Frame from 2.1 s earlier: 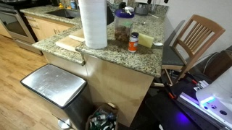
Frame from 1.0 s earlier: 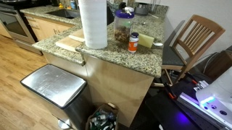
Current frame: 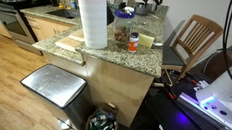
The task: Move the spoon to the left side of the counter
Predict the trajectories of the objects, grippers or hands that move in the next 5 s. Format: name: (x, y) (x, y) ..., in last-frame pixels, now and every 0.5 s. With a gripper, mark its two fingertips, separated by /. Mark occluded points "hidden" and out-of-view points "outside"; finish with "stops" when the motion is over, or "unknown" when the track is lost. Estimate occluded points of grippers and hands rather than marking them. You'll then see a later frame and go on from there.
metal spoon: (140, 23) (140, 23) (140, 23) (140, 23) (140, 23) (140, 23) (139, 23) (141, 20) (148, 15) (158, 12) (168, 9)
gripper: (155, 9)/(146, 7) (153, 12)/(144, 9) (141, 18)/(137, 14) (140, 18)/(138, 14) (139, 23)/(139, 19) (137, 24)/(138, 21) (137, 24)/(137, 23) (138, 23)/(138, 23) (147, 11)/(147, 11) (161, 4)/(161, 4) (165, 9)/(165, 9)

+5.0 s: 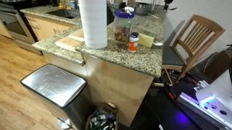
metal spoon: (168, 9) (164, 14) (153, 26) (148, 32) (149, 34) (150, 35) (150, 36) stops
gripper: (165, 9)/(165, 9) (162, 14)/(162, 13) (148, 23)/(148, 23) (146, 37)/(146, 37) (153, 37)/(153, 36) (146, 38)/(146, 37) (145, 39)/(145, 38) (149, 40)/(150, 36) (139, 38)/(141, 35) (135, 38)/(139, 34) (139, 38)/(142, 33)

